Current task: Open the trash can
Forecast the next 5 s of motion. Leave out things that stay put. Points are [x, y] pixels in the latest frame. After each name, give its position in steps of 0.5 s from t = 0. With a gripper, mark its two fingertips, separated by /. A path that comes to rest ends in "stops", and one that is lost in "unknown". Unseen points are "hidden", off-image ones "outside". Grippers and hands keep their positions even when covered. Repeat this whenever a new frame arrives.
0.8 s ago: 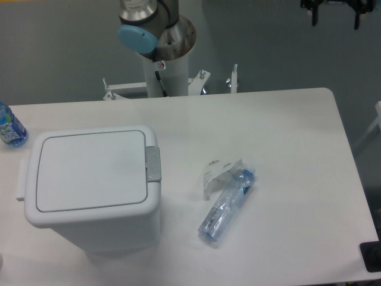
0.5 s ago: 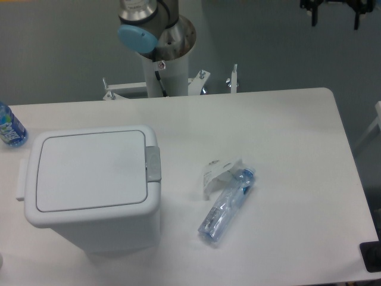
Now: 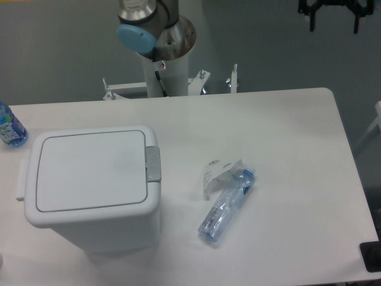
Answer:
white trash can lid: [92, 171] [92, 171] [92, 171] [92, 171] [92, 171] [92, 171] [92, 171] [92, 171] [92, 171] [92, 171] [58, 161]
gripper: [360, 28]/[317, 28] [348, 44]/[304, 46] [299, 93]/[259, 98] [264, 133]/[223, 140] [228, 154]/[186, 160] [212, 157]/[170, 161] [208, 158]/[166, 163] [209, 160]/[167, 164] [205, 160]/[164, 165] [203, 161]/[161, 165] [202, 161]/[161, 166]

